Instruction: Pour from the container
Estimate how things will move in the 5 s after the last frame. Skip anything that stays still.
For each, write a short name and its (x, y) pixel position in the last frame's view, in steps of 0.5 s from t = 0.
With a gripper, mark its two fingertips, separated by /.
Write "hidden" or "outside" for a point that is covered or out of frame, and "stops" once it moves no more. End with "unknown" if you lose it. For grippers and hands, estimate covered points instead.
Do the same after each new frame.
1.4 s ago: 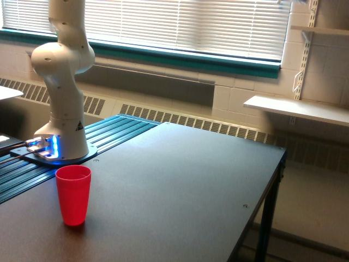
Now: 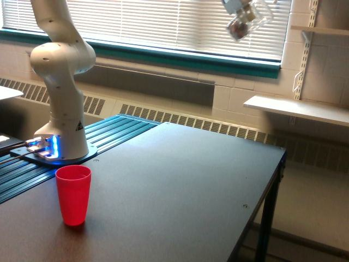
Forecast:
clear plastic container: (250, 19) (225, 26) (203, 33) (185, 39) (164, 45) (133, 57) (116, 70) (100, 86) (86, 97) (74, 102) (61, 112)
wrapped candy: (241, 32) (218, 40) (197, 46) (179, 49) (158, 53) (127, 63) (113, 76) (98, 91) (85, 101) (73, 106) (59, 117)
wrapped candy: (240, 28) (216, 36) (194, 43) (176, 47) (155, 52) (125, 60) (111, 72) (97, 86) (83, 96) (70, 102) (57, 112)
wrapped candy: (238, 34) (213, 42) (191, 48) (173, 52) (151, 55) (122, 64) (106, 77) (92, 92) (77, 102) (64, 107) (50, 117)
wrapped candy: (236, 27) (210, 35) (188, 42) (170, 46) (148, 51) (118, 60) (103, 72) (88, 86) (73, 96) (59, 101) (46, 110)
wrapped candy: (233, 30) (208, 38) (186, 45) (167, 49) (146, 53) (115, 62) (99, 74) (84, 88) (68, 97) (53, 101) (39, 110)
gripper: (249, 21)/(248, 22) (222, 36)/(222, 37) (201, 34)/(202, 34) (177, 46)/(179, 46) (163, 45)/(165, 45) (128, 61)/(130, 61) (114, 71)/(117, 71) (100, 85)/(103, 85) (83, 98)/(86, 98) (71, 101)/(73, 101) (53, 110)/(55, 110)

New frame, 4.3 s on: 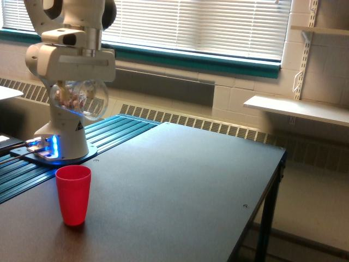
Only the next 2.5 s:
clear plastic container: (80, 98) (66, 108) (52, 119) (41, 129) (37, 134) (34, 136)
wrapped candy: (79, 102) (65, 113) (51, 123) (41, 134) (68, 167) (84, 223)
wrapped candy: (75, 98) (62, 108) (49, 118) (38, 129) (57, 164) (29, 235)
wrapped candy: (69, 103) (56, 113) (42, 123) (32, 133) (44, 147) (46, 229)
wrapped candy: (65, 97) (51, 106) (38, 116) (27, 126) (39, 141) (63, 210)
wrapped candy: (59, 97) (45, 106) (31, 115) (20, 125) (31, 139) (42, 208)
gripper: (77, 99)/(80, 99) (59, 106)/(62, 106) (42, 117)/(45, 117) (36, 125)/(39, 125) (33, 130)/(35, 131) (29, 132)/(31, 132)

